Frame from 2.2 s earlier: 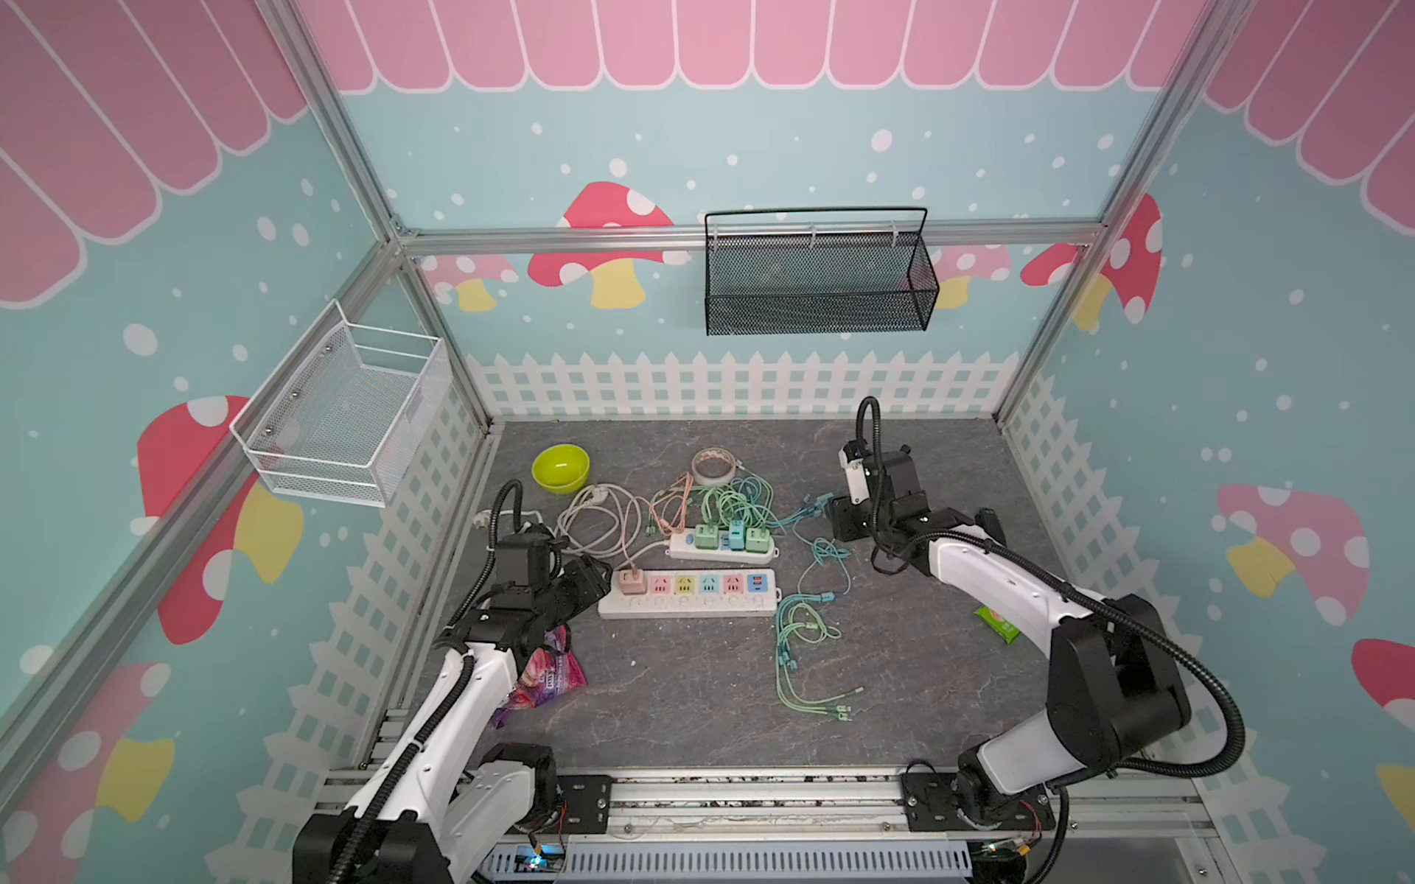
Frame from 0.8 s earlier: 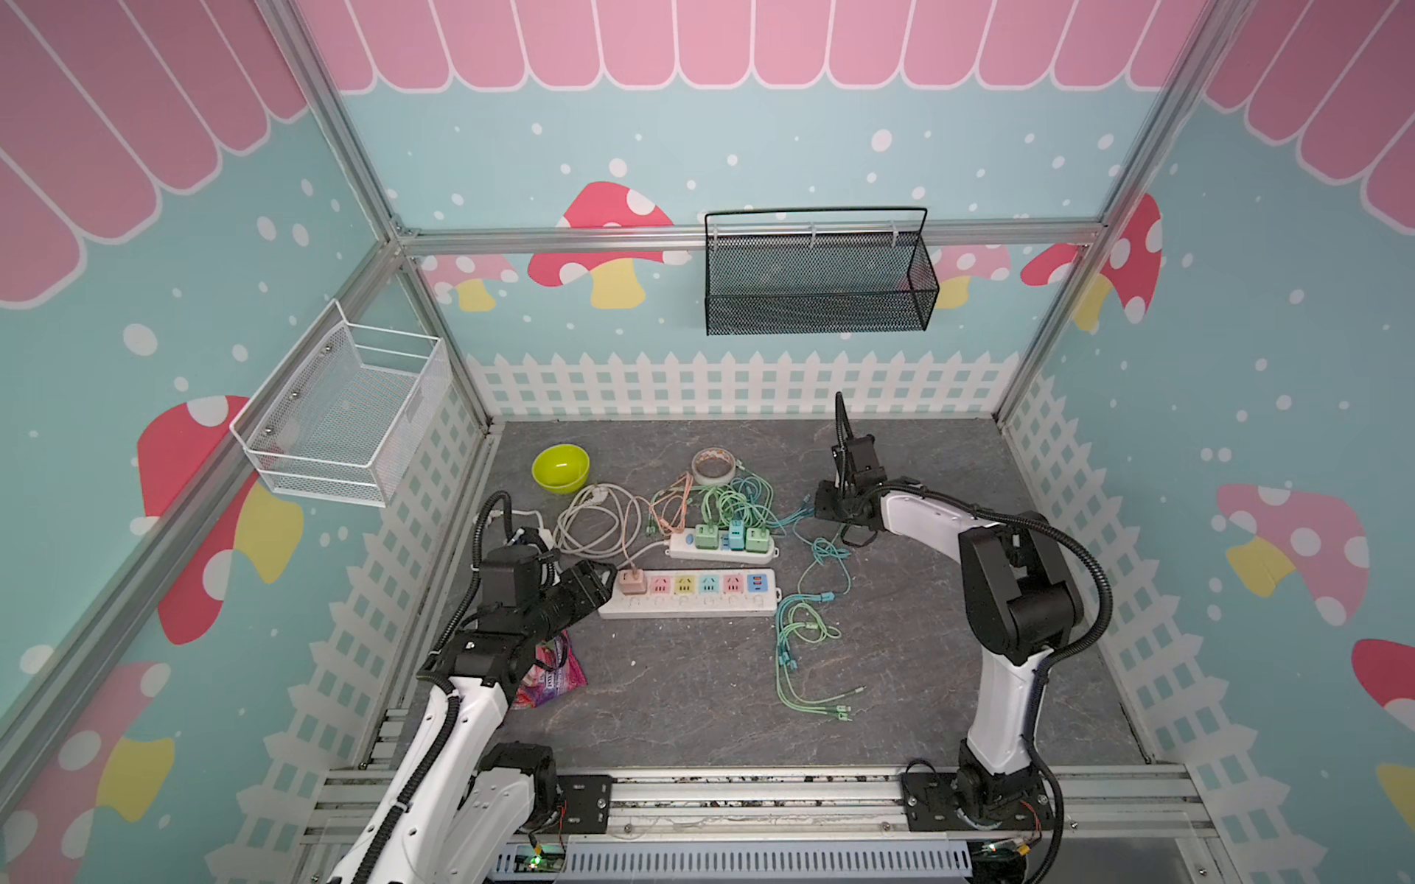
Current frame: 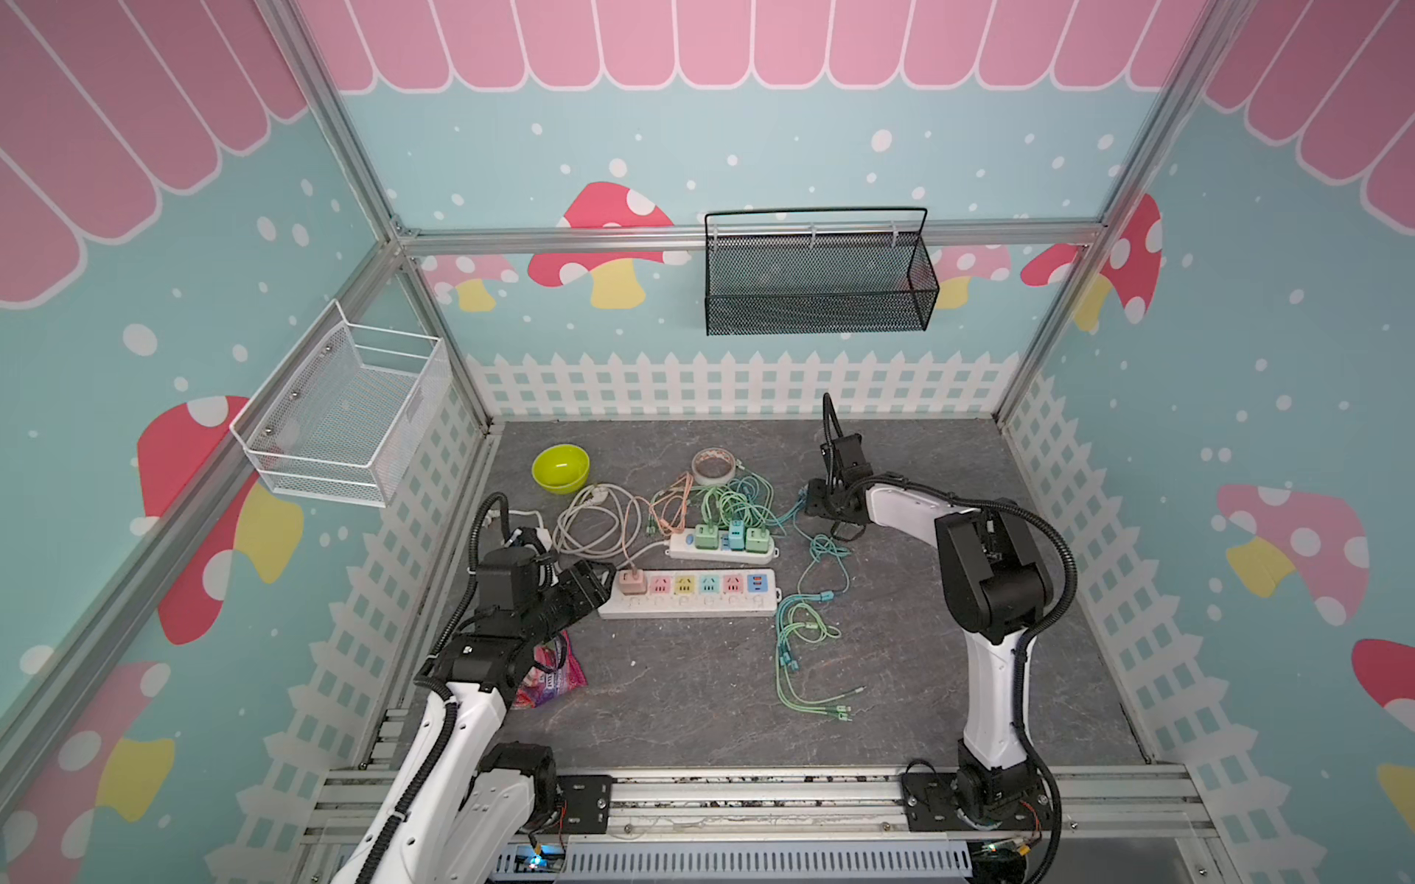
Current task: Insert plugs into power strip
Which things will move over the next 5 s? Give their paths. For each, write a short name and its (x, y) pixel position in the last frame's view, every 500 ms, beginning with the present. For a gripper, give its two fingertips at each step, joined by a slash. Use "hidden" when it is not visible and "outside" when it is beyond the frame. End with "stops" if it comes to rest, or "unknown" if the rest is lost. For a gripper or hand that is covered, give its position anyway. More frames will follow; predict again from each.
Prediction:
teal plug with cable: hidden hidden hidden hidden (803, 506) (800, 506) (800, 508) (811, 520) (824, 536) (829, 550) (829, 550)
robot's right gripper: (808, 501)/(834, 506) (804, 496)/(829, 501) (799, 502)/(822, 506) (794, 510)/(816, 507) (791, 536)/(807, 530) (796, 540)/(807, 537) (800, 539)/(805, 537) (817, 548)/(819, 547) (837, 598)/(838, 598) (828, 585)/(853, 579) (815, 545)/(846, 544)

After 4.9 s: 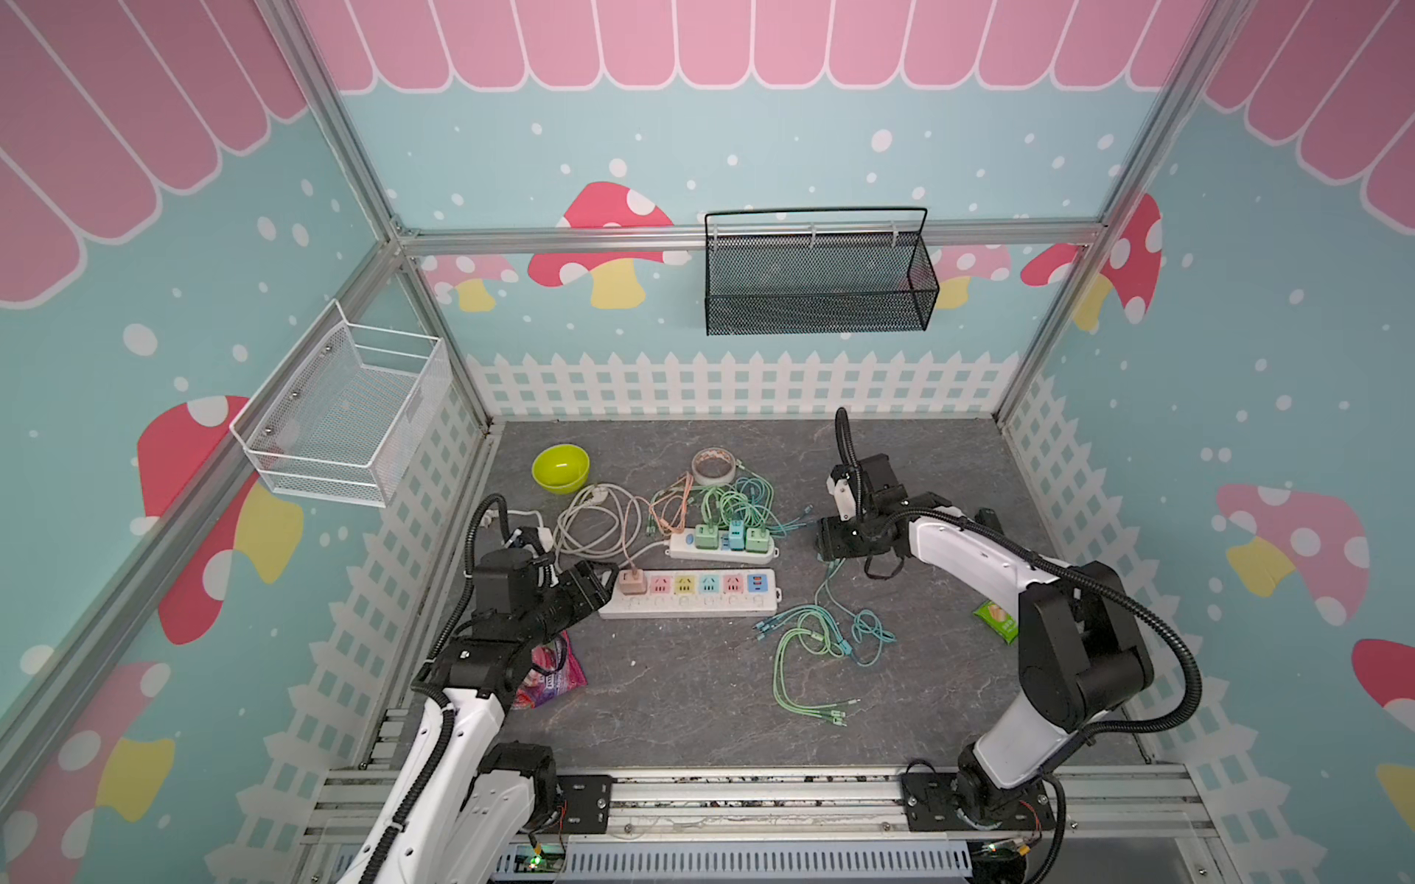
teal plug with cable: (829, 550) hidden hidden hidden (810, 513) (779, 522) (747, 542) (735, 545) (732, 536) (733, 520) (730, 517)
robot's left gripper: (588, 586)/(615, 569) (592, 588)/(619, 570) (594, 587)/(622, 568) (597, 580)/(627, 562) (631, 555)/(653, 541) (701, 538)/(720, 535) (717, 546)/(730, 545) (720, 551)/(727, 550) (715, 541)/(721, 541) (719, 516)/(723, 517) (714, 519)/(717, 523)
robot's right gripper: (815, 544)/(846, 541) (813, 551)/(844, 553) (812, 552)/(841, 555) (816, 553)/(837, 553) (805, 520)/(822, 510) (767, 540)/(779, 518) (735, 565)/(744, 540) (727, 569)/(735, 542) (735, 559)/(756, 525) (735, 580)/(751, 551) (732, 555)/(735, 538)

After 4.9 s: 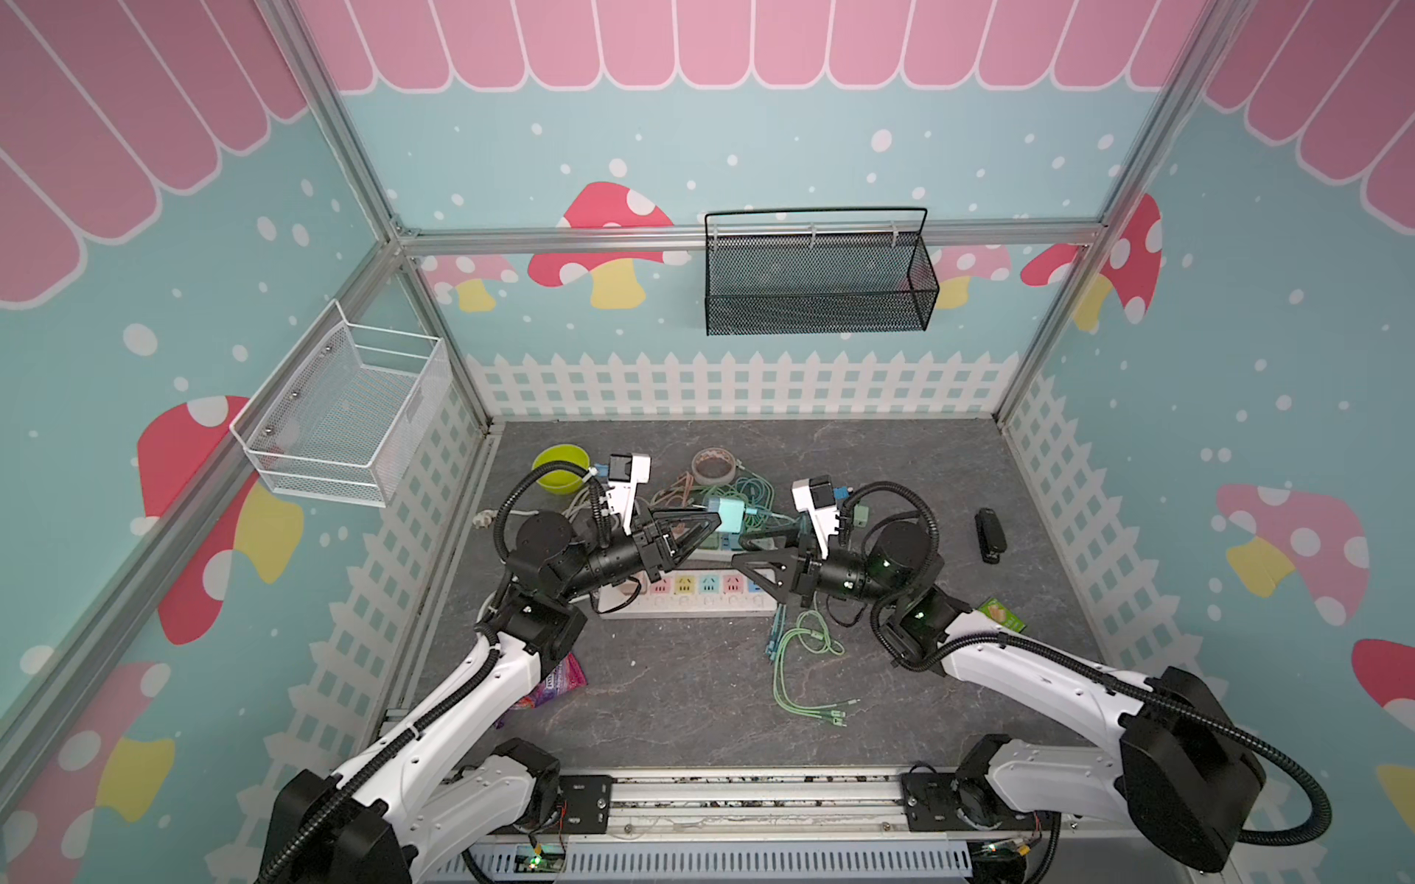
teal plug with cable: (732, 515) (726, 522) (717, 524) (709, 528) (701, 502) (694, 425) (675, 374) (665, 370) (683, 344) (705, 316) (690, 342)
robot's left gripper: (715, 516)/(718, 519) (712, 523)/(714, 528) (707, 530)/(709, 534) (703, 535)/(706, 541) (677, 543)/(690, 557) (633, 554)/(658, 555) (615, 568)/(642, 565) (610, 578)/(639, 575) stops
robot's right gripper: (733, 558)/(739, 540) (725, 544)/(725, 528) (720, 532)/(720, 520) (716, 532)/(715, 525) (707, 503)/(711, 494) (697, 420)/(704, 411) (676, 360)/(684, 351) (668, 375)/(676, 368) (686, 349)/(695, 342) (714, 303)/(724, 294) (697, 341)/(705, 334)

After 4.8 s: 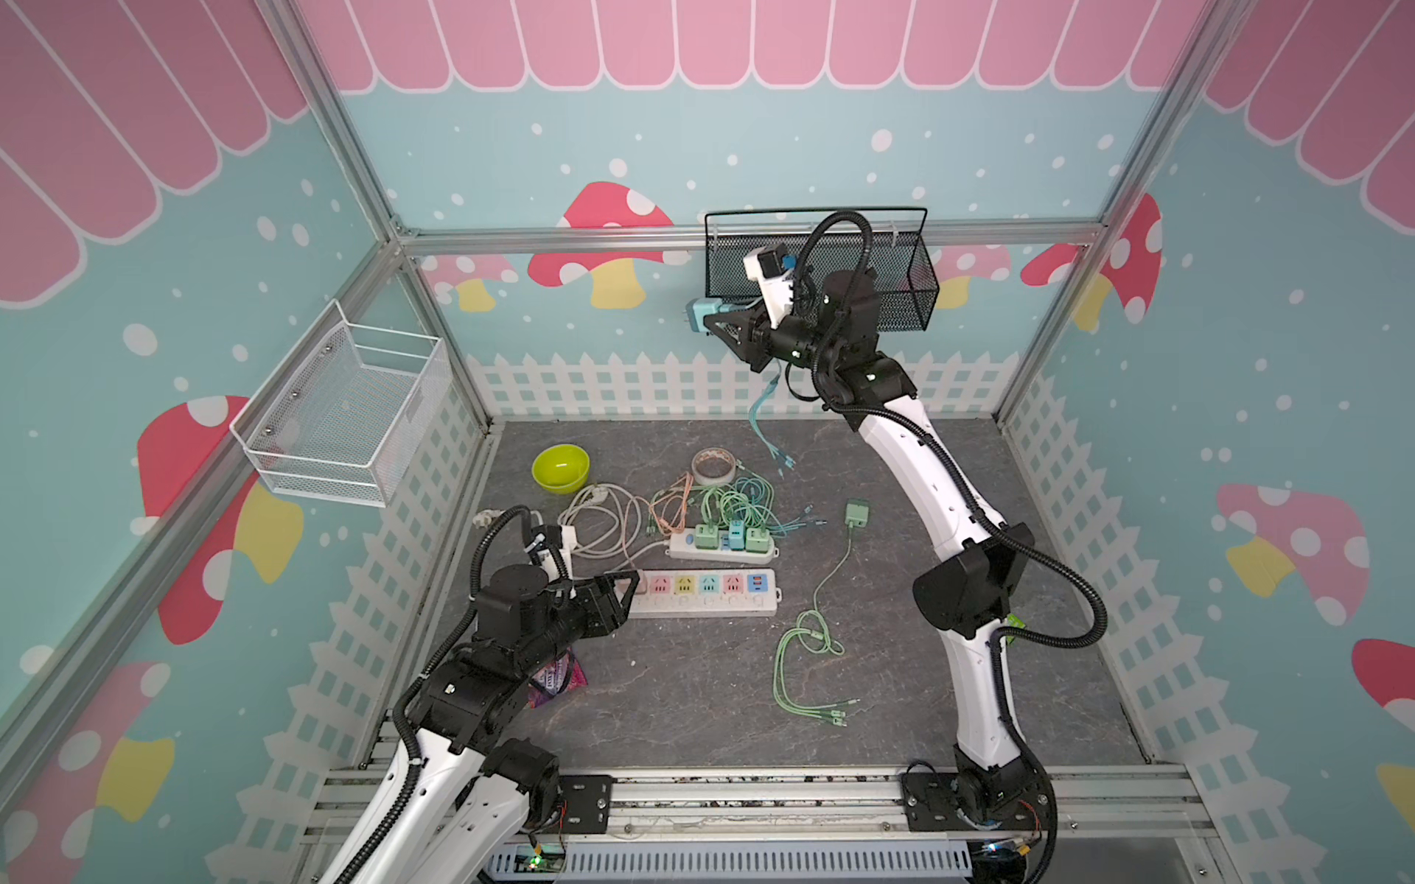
teal plug with cable: (705, 316) (659, 393) (663, 435) (666, 476) (670, 517) (681, 550) (683, 562) (685, 572) stops
robot's left gripper: (605, 582)/(635, 576) (595, 592)/(627, 584) (583, 597)/(615, 585) (582, 604)/(612, 589) (580, 601)/(607, 587) (584, 600)/(605, 587) stops
robot's right gripper: (706, 318)/(715, 310) (663, 392)/(671, 386) (656, 468)/(664, 461) (673, 499)/(679, 489) (675, 543)/(680, 531) (688, 566)/(692, 553) (683, 574)/(686, 561) stops

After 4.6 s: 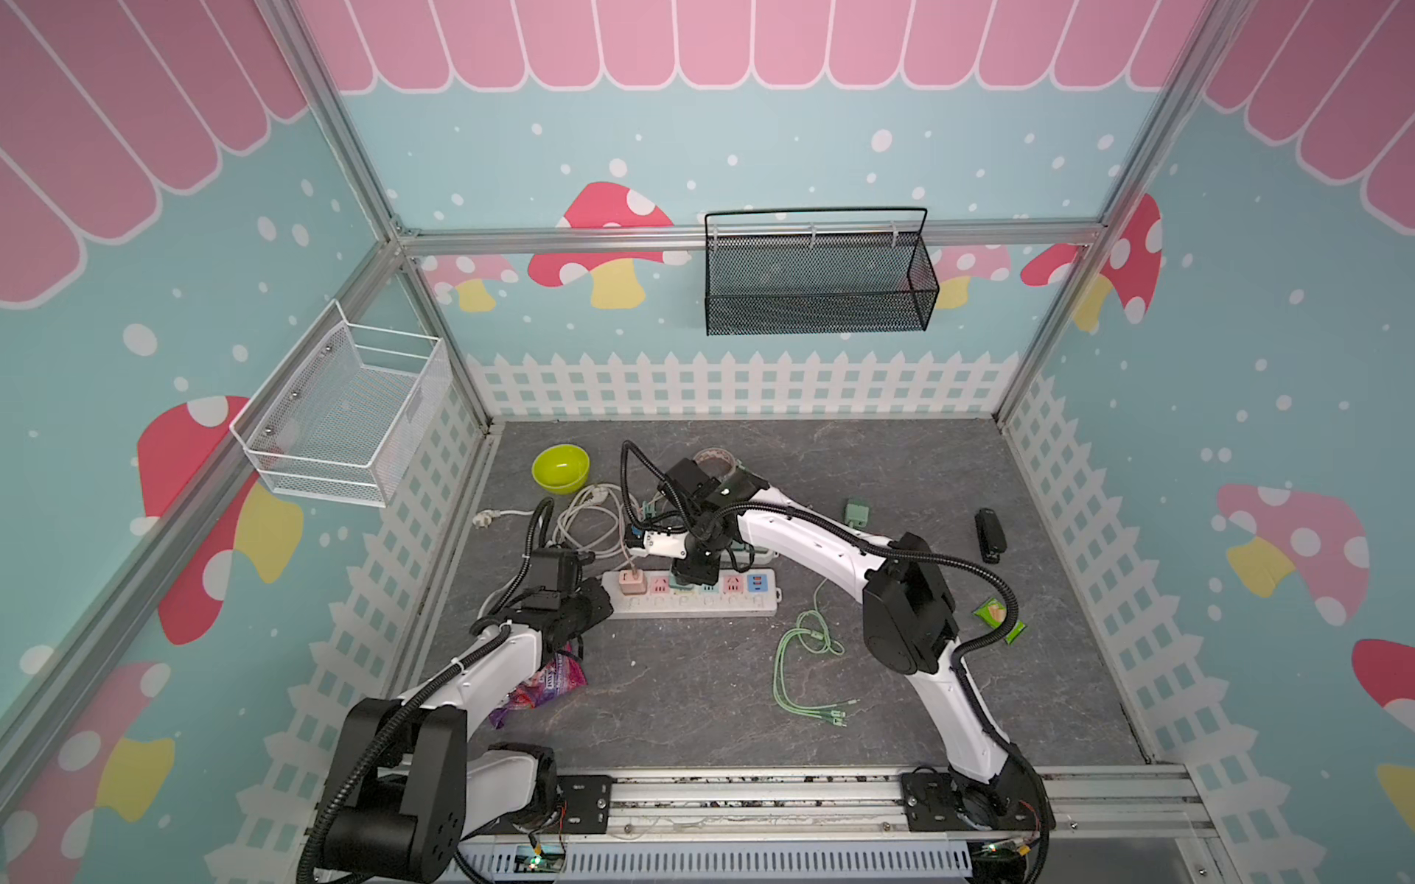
robot's right gripper: (682, 580)/(684, 567) (686, 577)/(688, 564) (686, 580)/(688, 567) (685, 582)/(687, 569) (685, 582)/(687, 569) (684, 583)/(686, 570) (683, 584)/(685, 571) (683, 584)/(684, 571) (679, 581)/(681, 568) (675, 580)/(679, 560) (699, 576)/(706, 549)

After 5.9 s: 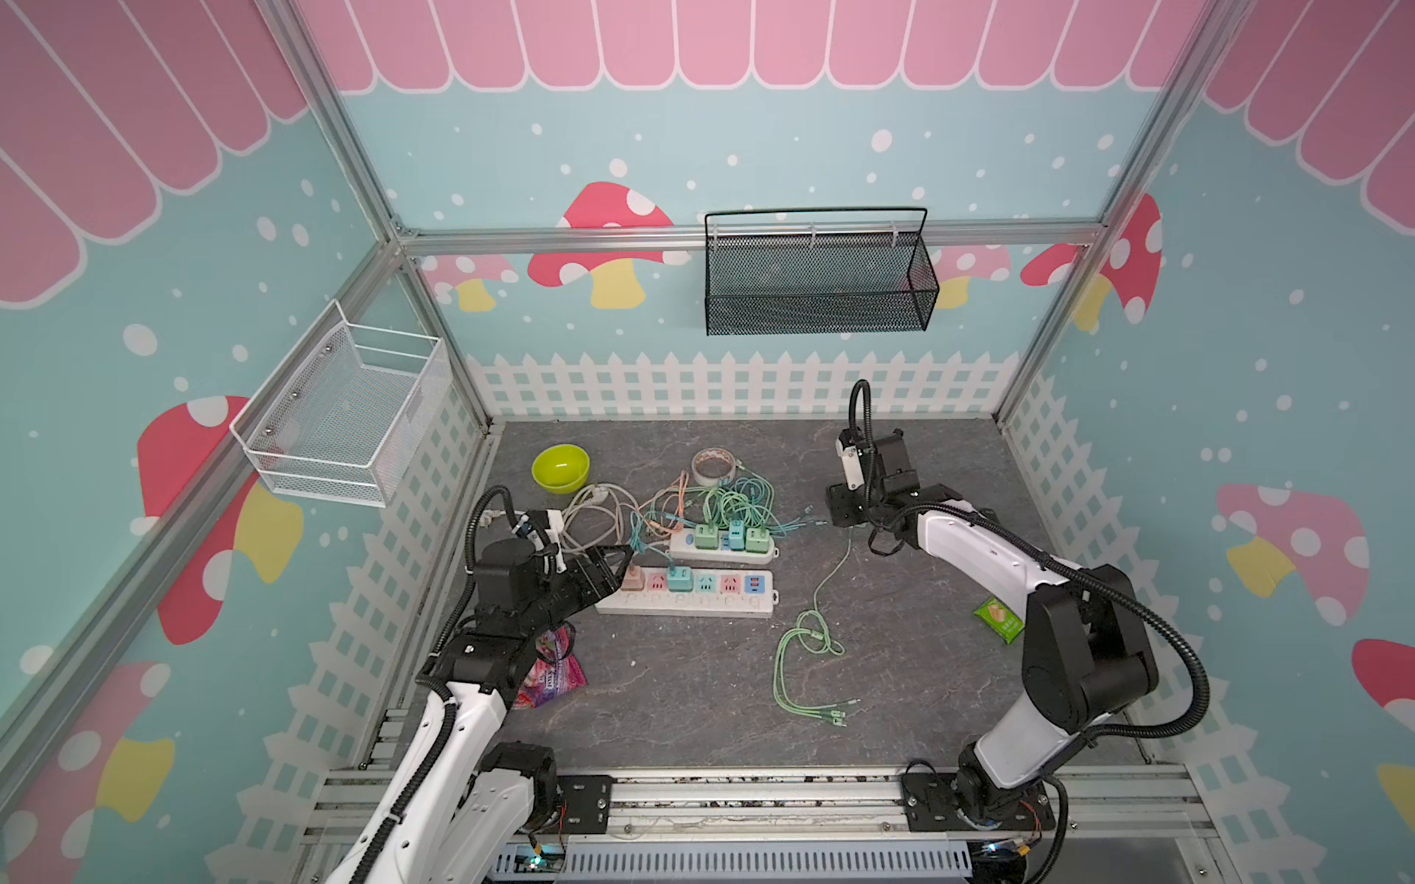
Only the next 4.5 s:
green plug with cable: hidden hidden hidden hidden hidden hidden (800, 483) (750, 497) (718, 516) (705, 528)
robot's left gripper: (602, 566)/(629, 551) (606, 561)/(632, 548) (606, 561)/(632, 548) (607, 562)/(634, 549) (609, 563)/(635, 549) (621, 561)/(645, 548) (647, 553)/(664, 541) (674, 544)/(687, 538) (687, 544)/(699, 541) (690, 547)/(699, 544)
robot's right gripper: (827, 500)/(858, 493) (840, 510)/(870, 511) (840, 514)/(869, 518) (842, 516)/(867, 520) (843, 515)/(862, 517) (832, 494)/(851, 489) (795, 496)/(810, 482) (748, 517)/(759, 496) (717, 537)/(725, 514) (700, 555)/(706, 530)

